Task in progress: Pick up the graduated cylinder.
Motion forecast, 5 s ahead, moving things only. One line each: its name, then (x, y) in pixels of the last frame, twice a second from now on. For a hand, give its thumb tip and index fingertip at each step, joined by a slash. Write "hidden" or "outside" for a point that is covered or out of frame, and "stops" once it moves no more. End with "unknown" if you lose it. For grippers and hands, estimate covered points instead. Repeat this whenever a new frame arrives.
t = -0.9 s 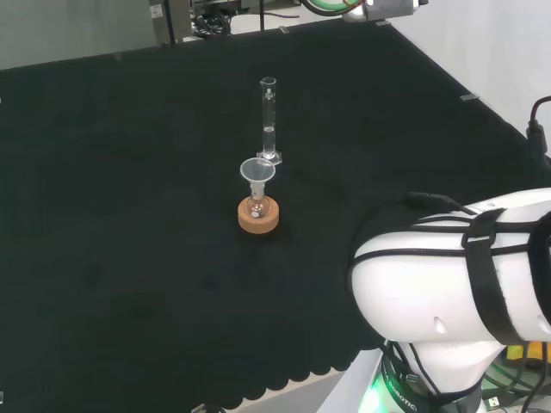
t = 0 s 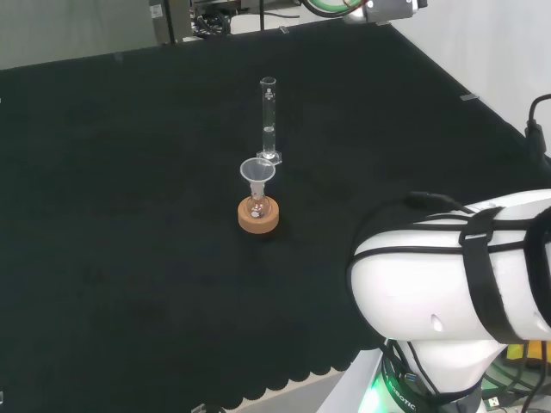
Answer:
five-fingered robot hand: outside outside outside (298, 31)/(303, 8) (294, 50)/(299, 24) (291, 70)/(294, 41) (291, 80)/(291, 48) (293, 93)/(292, 59) (292, 106)/(290, 72) (286, 111)/(283, 78) (279, 119)/(275, 85)

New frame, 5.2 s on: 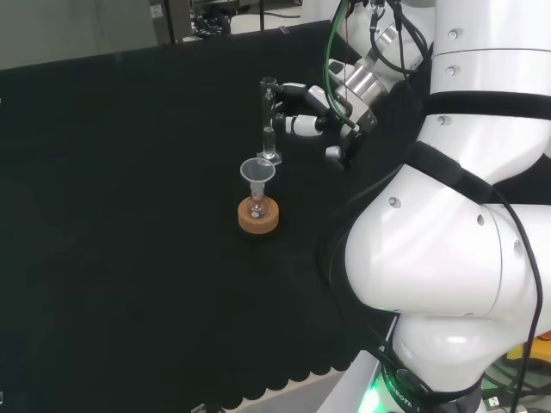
glass graduated cylinder: (269, 122) (269, 122) (269, 122) (269, 122) (269, 122) (269, 122) (269, 122) (270, 122) (273, 119) (280, 113) (293, 107)
five-fingered robot hand: (276, 123)/(272, 89) (271, 127)/(267, 94) (268, 128)/(263, 96) (266, 128)/(261, 96) (264, 131)/(257, 101) (264, 130)/(257, 100) (263, 128)/(256, 100) (264, 126)/(258, 104) (266, 122)/(262, 108) (273, 115)/(268, 102) (285, 109)/(280, 95)

